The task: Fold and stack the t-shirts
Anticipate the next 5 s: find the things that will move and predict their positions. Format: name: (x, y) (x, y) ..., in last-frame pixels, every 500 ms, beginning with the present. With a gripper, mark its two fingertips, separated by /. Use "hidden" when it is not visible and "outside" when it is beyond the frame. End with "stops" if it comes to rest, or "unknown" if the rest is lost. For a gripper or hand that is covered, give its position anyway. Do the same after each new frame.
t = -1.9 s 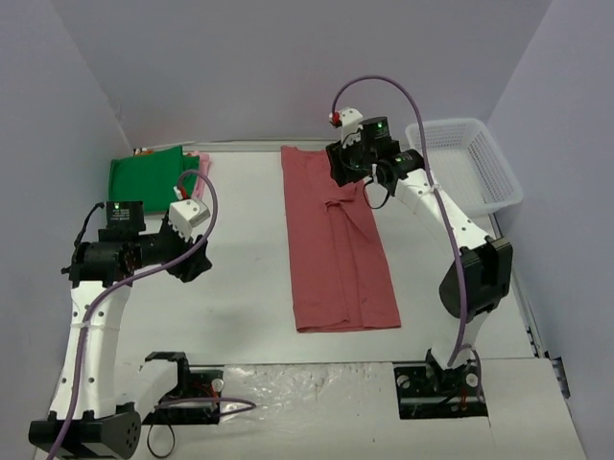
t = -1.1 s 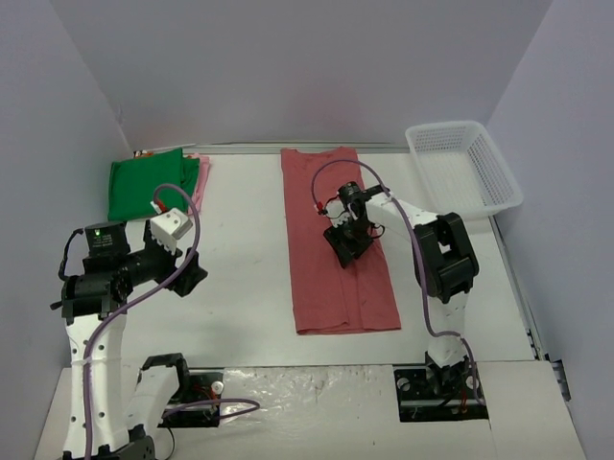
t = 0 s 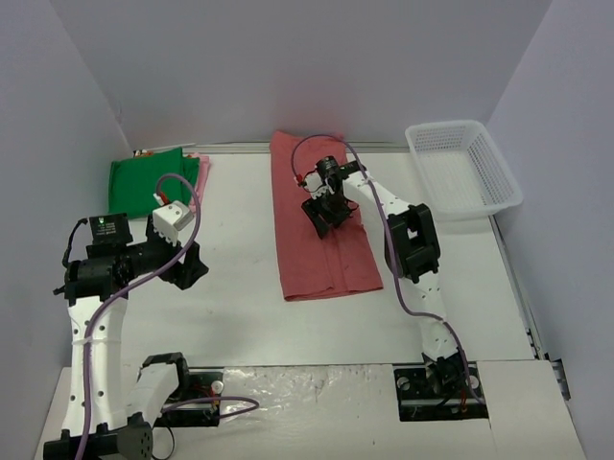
robot's left gripper: (183, 251)/(207, 268) (186, 247)/(211, 267) (244, 249)/(257, 282) (281, 273)/(282, 307) (287, 270)/(291, 303) (290, 291)/(291, 297) (287, 292)/(287, 295) (283, 300)/(283, 302) (278, 300)/(279, 302) stops
robot's right gripper: (321, 237)/(334, 228) (332, 241)/(348, 227) (396, 228)/(429, 213) (418, 231)/(454, 220) (417, 232)/(452, 223) (416, 235)/(450, 225) (410, 250)/(440, 230) (381, 282)/(389, 250) (376, 300)/(374, 282) (364, 303)/(362, 291) (364, 317)/(362, 303)

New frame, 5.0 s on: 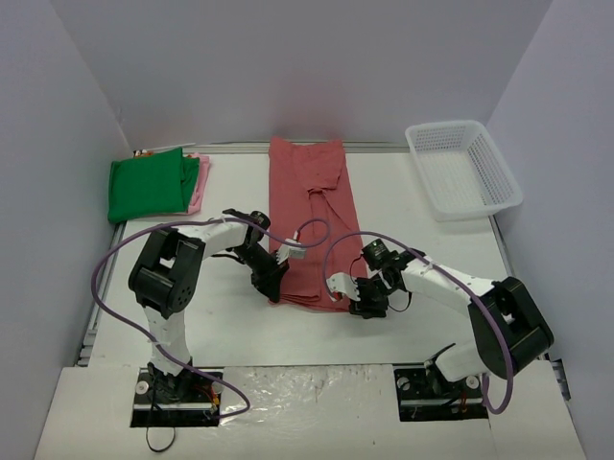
robot's left gripper: (278, 300)/(278, 302) (277, 301)/(278, 302) (273, 297)/(273, 298) (261, 297)/(260, 299) (260, 296)/(259, 298) (260, 267)/(260, 269) (258, 242)/(258, 243) (260, 232)/(260, 233) (260, 226)/(261, 232) (249, 180)/(256, 199) (250, 258)/(255, 283)
robot's right gripper: (364, 317)/(362, 303) (360, 304)/(360, 301) (359, 303)/(359, 301) (363, 297)/(362, 295) (364, 297)/(363, 294) (357, 266)/(357, 263) (350, 235)/(350, 232) (347, 227)/(347, 225) (346, 225)/(345, 216) (346, 204)/(349, 184) (346, 259)/(346, 238)

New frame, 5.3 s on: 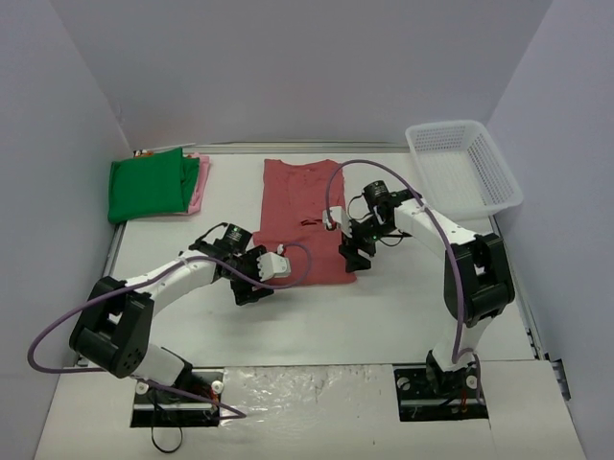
red t-shirt: (304, 225) (304, 225) (305, 224) (305, 223) (305, 222) (305, 222) (304, 236) (304, 253) (304, 258) (302, 251) (302, 240)
robot's left gripper: (252, 274)/(256, 299) (259, 274)/(262, 291) (266, 279)/(266, 282) (267, 277)/(267, 279) (267, 277)/(267, 280) (267, 277)/(267, 280) (257, 290)/(257, 292) (247, 293)/(246, 295) (249, 267)/(249, 269) (249, 236)/(249, 239) (253, 198)/(259, 217)
robot's right gripper: (346, 270)/(346, 251) (345, 272)/(344, 255) (347, 276)/(347, 258) (350, 284)/(349, 268) (350, 291)/(348, 278) (344, 280)/(344, 278) (355, 288)/(355, 286) (365, 288)/(365, 285) (361, 251)/(361, 249) (350, 222)/(350, 220) (344, 210)/(348, 195)

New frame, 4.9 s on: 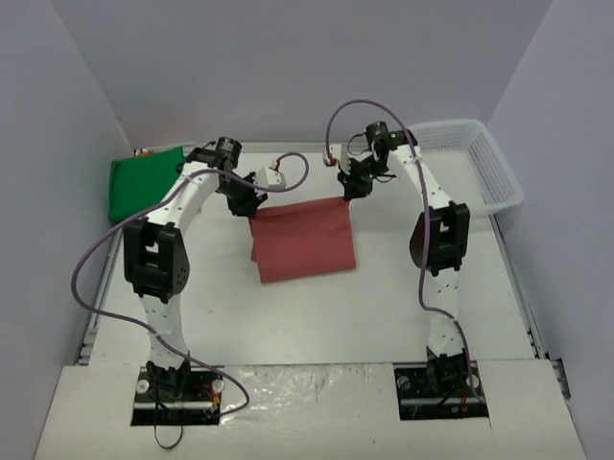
robot's left gripper: (252, 214)/(253, 220) (241, 193)/(253, 216) (205, 184)/(233, 206) (172, 216)/(203, 217) (161, 229)/(189, 223) (163, 231)/(189, 224) (183, 239)/(200, 226) (215, 250)/(225, 229) (248, 248)/(258, 225) (276, 239)/(286, 219) (281, 237)/(282, 235)
robot's right gripper: (345, 201)/(345, 197) (348, 222)/(354, 201) (358, 215)/(374, 187) (291, 255)/(300, 224) (275, 280)/(277, 257) (268, 279)/(269, 266) (271, 273)/(272, 271) (274, 255)/(274, 252) (275, 253)/(275, 251) (279, 255)/(279, 252) (283, 280)/(285, 245)

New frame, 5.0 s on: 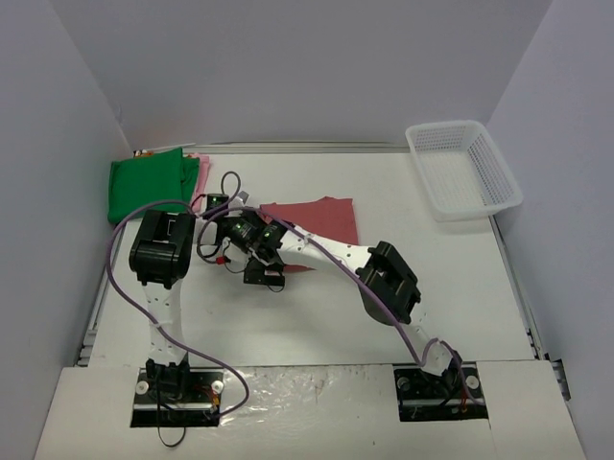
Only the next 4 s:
red t-shirt: (310, 235) (292, 228) (226, 194) (205, 183) (189, 176) (175, 172) (167, 178) (155, 182) (155, 182)
robot's left gripper: (281, 237)/(282, 235) (261, 228)/(263, 227) (208, 175)/(212, 176) (182, 154)/(185, 155) (161, 147)/(165, 148) (143, 145)/(147, 145) (124, 170)/(128, 170) (90, 162)/(121, 169) (78, 147)/(130, 150)
robot's right gripper: (281, 278)/(283, 243) (366, 253)/(375, 220) (357, 285)/(362, 260) (355, 296)/(359, 273) stops

